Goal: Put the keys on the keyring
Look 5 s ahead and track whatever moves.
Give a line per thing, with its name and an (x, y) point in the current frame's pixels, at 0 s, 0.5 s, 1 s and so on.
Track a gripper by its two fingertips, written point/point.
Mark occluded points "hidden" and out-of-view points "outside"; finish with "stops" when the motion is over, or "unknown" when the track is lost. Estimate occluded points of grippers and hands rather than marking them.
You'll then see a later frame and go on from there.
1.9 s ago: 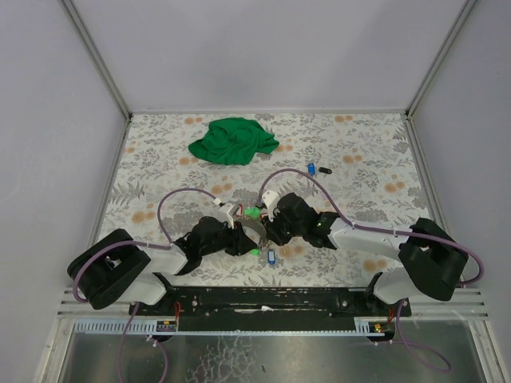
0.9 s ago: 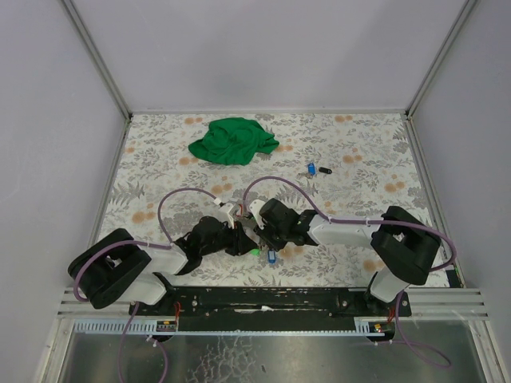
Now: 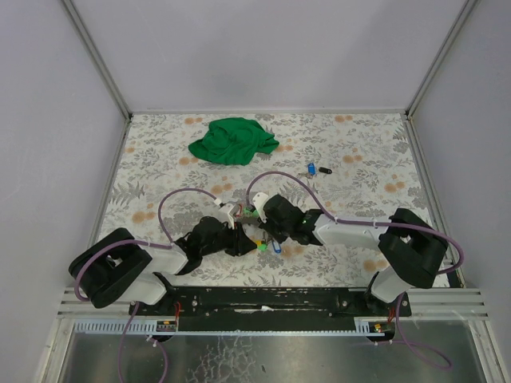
robot's left gripper: (253, 244)/(257, 245) (253, 245)/(256, 246) (253, 245)/(256, 246) (251, 225)/(254, 226) (253, 227)/(256, 228) (254, 227)/(257, 229) (249, 217)/(252, 223) (257, 217)/(258, 224) (259, 221)/(259, 226) (260, 222)/(260, 223) (260, 218)/(260, 219)
robot's right gripper: (272, 231)/(272, 231) (274, 233)/(275, 232) (275, 232)/(275, 232) (274, 226)/(274, 226) (266, 219)/(266, 219) (263, 220)/(263, 220) (264, 219)/(264, 219) (262, 221)/(262, 221) (261, 225)/(261, 225) (261, 224)/(261, 223) (269, 223)/(269, 216)

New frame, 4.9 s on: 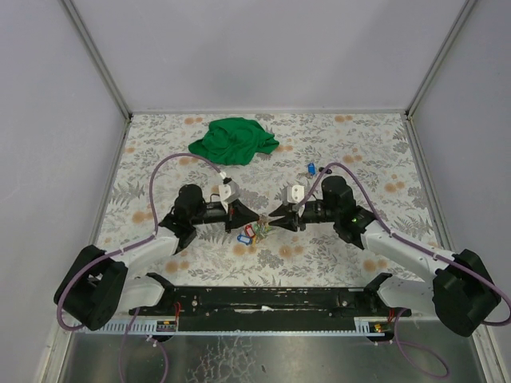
keyring with coloured tagged keys: (255, 231) (252, 235) (250, 235) (248, 235) (249, 236) (249, 236) (248, 237) (247, 237) (243, 233) stops
robot's right gripper: (269, 223)/(269, 216) (266, 223)/(265, 216) (264, 223)/(264, 218) (263, 221)/(262, 221) (261, 221)/(261, 221) (260, 221)/(260, 221) (259, 223)/(259, 223) (260, 226)/(259, 223) (284, 193)/(289, 184) (312, 172)/(319, 168) (314, 175)/(316, 174)

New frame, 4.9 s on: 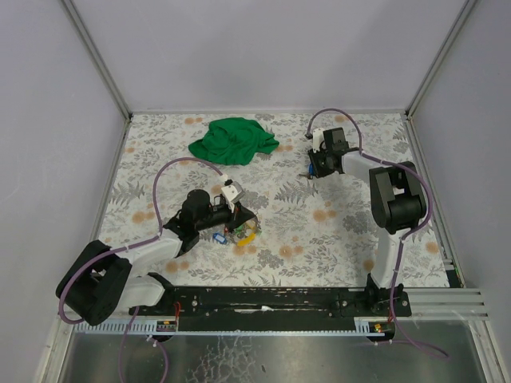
key with blue tag: (309, 172) (302, 199) (298, 216) hidden hidden hidden hidden hidden (276, 228) (274, 232) (273, 234)
robot's left gripper: (254, 214)/(254, 214) (254, 214)/(255, 214) (254, 211)/(254, 211) (250, 207)/(251, 208) (250, 207)/(251, 208) (250, 207)/(250, 208) (250, 208)/(250, 208) (252, 212)/(253, 212) (258, 222)/(259, 223) (263, 230)/(263, 231) (264, 231)/(264, 232)
robot's right gripper: (313, 174)/(316, 173) (304, 201)/(305, 201) (296, 214)/(300, 210) (295, 224)/(299, 220) (294, 220)/(295, 219) (294, 219)/(294, 219) (292, 227)/(292, 227) (282, 223)/(282, 223) (277, 224)/(277, 224) (272, 228)/(272, 228) (272, 233)/(272, 233)

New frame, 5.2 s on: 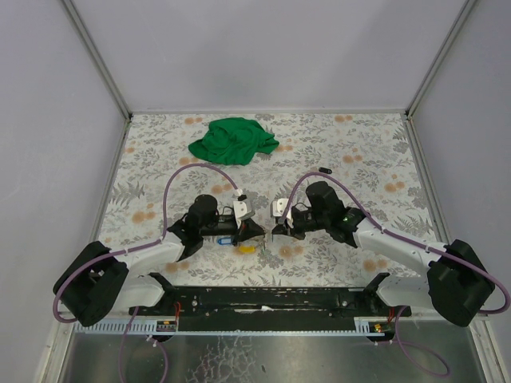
key with blue tag: (273, 235) (272, 235) (272, 234) (272, 234) (273, 235) (274, 235) (274, 235) (273, 234) (279, 232) (295, 230) (291, 221)
robot's right gripper: (272, 232)/(272, 232) (272, 230)/(272, 230) (272, 230)/(272, 230) (271, 230)/(271, 230) (269, 231)/(269, 231) (274, 231)/(274, 231) (274, 233)/(274, 233) (272, 231)/(272, 231) (279, 228)/(279, 228) (296, 230)/(296, 230) (287, 220)/(287, 220)

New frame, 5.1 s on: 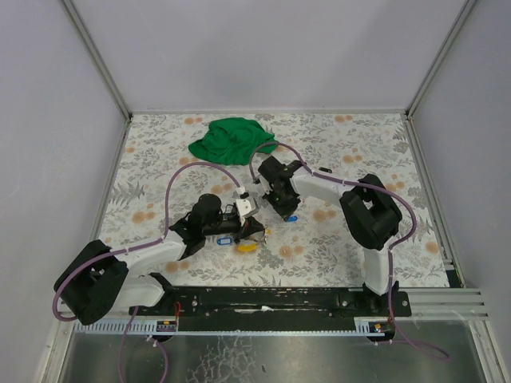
key with blue tag: (290, 219) (287, 219) hidden hidden hidden hidden hidden hidden hidden (281, 218) (275, 227)
robot's right gripper: (286, 219)/(286, 219) (287, 216)/(291, 213) (286, 221)/(293, 218) (286, 219)/(291, 218) (283, 220)/(286, 219) (281, 217)/(284, 216) (282, 218)/(284, 217) (283, 219)/(283, 219) (284, 214)/(284, 214) (279, 216)/(279, 216) (273, 224)/(273, 224)

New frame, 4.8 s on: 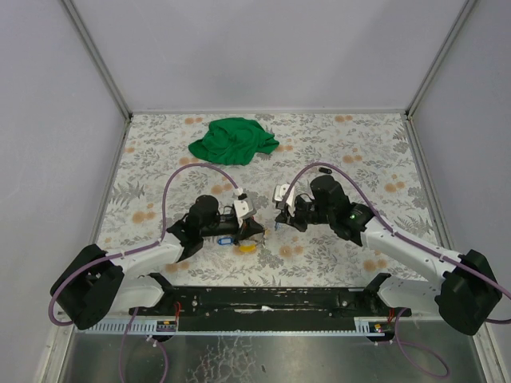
key with blue tag: (277, 224) (273, 231) stops
robot's right gripper: (276, 220)/(276, 220) (272, 229)/(272, 229) stops

